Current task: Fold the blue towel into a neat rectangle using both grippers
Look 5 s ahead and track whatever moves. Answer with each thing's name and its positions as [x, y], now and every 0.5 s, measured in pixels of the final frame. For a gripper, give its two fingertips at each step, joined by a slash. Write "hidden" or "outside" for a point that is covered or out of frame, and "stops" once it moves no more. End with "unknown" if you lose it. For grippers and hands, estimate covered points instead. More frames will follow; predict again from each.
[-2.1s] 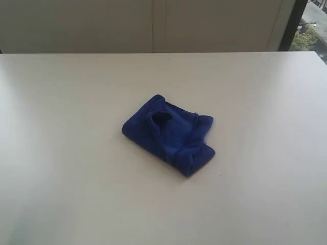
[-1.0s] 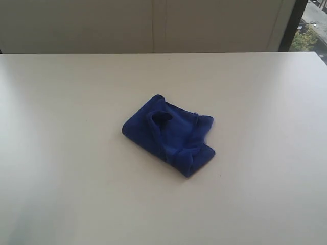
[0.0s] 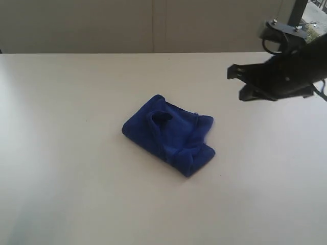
robot's left gripper: outside outside outside outside outside outside outside [38, 94]/[40, 95] [144, 90]/[145, 91] [173, 98]/[179, 117] [175, 109]/[179, 127]
robot's right gripper: [240, 96]/[240, 96] [193, 112]/[202, 114] [194, 117]/[195, 118] [192, 98]/[192, 98] [190, 106]/[190, 106] [190, 106]/[190, 106] [190, 106]/[190, 106] [198, 109]/[199, 109] [202, 115]/[202, 115] stops

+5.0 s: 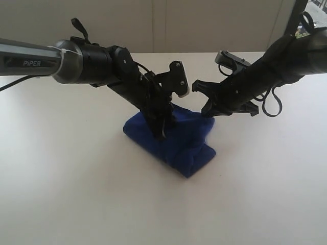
blue towel: [172, 134] [173, 134] [165, 152] [163, 186] [163, 190] [163, 174] [162, 156] stops
robot's left gripper: [175, 109]/[179, 127] [175, 86]/[176, 88] outside outside outside [37, 108]/[39, 108] [46, 97]/[48, 97] [28, 100]/[55, 100] [11, 92]/[13, 92] [22, 141]/[24, 141] [17, 171]/[19, 171]
robot's right gripper: [202, 114]/[202, 114] [206, 105]/[207, 105] [321, 59]/[322, 59] outside outside [288, 104]/[288, 104] [283, 99]/[283, 99] [280, 100]/[301, 97] [291, 94]/[291, 94] [279, 126]/[279, 126] [284, 161]/[284, 161]

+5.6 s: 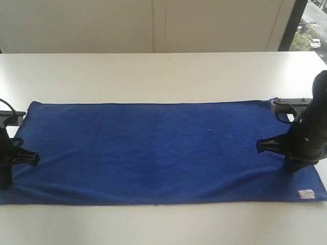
blue towel: [160, 154] [160, 154] [160, 154] [160, 154] [160, 153] [160, 153] [160, 153] [160, 153] [160, 153] [186, 151] [205, 148]
robot's left gripper: [5, 184]/[7, 184] [7, 182]/[9, 182] [14, 148]/[16, 148] [5, 144]/[7, 144] outside outside outside stops
robot's right gripper: [287, 173]/[287, 173] [288, 165]/[289, 165] [287, 132]/[287, 132] [284, 142]/[284, 142] [295, 128]/[295, 128] [324, 109]/[324, 109] [318, 128]/[318, 128] [284, 138]/[304, 137] [287, 143]/[307, 143] [303, 141]/[304, 141] [319, 103]/[320, 103]

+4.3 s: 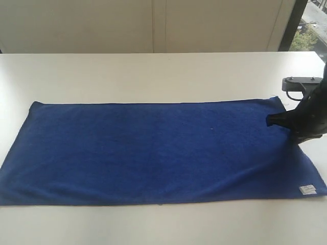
blue towel: [160, 153] [225, 149] [176, 148] [152, 153] [148, 153] [139, 153] [139, 153] [139, 153] [146, 150] [166, 152] [174, 156]
robot's right gripper: [290, 145]/[294, 145] outside [221, 75]/[222, 74] [97, 144]/[97, 143] [98, 134]/[98, 134] [78, 142]/[79, 141] [67, 132]/[87, 123] [169, 99]/[169, 99] [188, 106]/[189, 106] [231, 126]/[231, 126] [257, 161]/[257, 161]

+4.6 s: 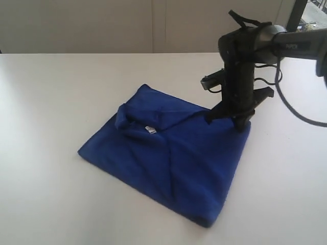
blue towel: [170, 153] [175, 157] [180, 161] [181, 159] [176, 150] [171, 140] [169, 136] [169, 136] [169, 136] [173, 140] [174, 141]
robot's left gripper: outside outside outside outside outside outside outside outside outside outside [10, 97]/[12, 97]
robot's right gripper: [238, 134]/[238, 134] [245, 147]/[245, 147] [118, 154]/[118, 154] [117, 150]/[117, 150] [120, 118]/[120, 118] [126, 108]/[126, 108] [199, 103]/[199, 103] [230, 164]/[230, 164] [231, 169]/[231, 169] [233, 175]/[233, 174] [231, 150]/[231, 150]

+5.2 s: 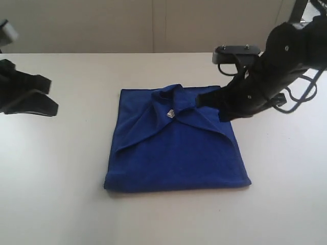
blue towel: [174, 141] [174, 141] [174, 141] [175, 138] [175, 138] [175, 140] [175, 140] [175, 139] [174, 135] [173, 130] [173, 131]
robot's left gripper: [51, 110]/[53, 109] [118, 98]/[119, 97] [119, 101]/[120, 100] [121, 104]/[122, 104] [163, 105]/[164, 106] [179, 114]/[180, 114] [179, 98]/[189, 106] [184, 108]/[188, 111] [186, 88]/[188, 89] [176, 83]/[178, 85] [170, 95]/[182, 101]
robot's right gripper: [222, 120]/[222, 120] [197, 101]/[204, 106] [185, 107]/[193, 113] [195, 83]/[196, 83] [218, 80]/[218, 80] [217, 91]/[217, 91] stops

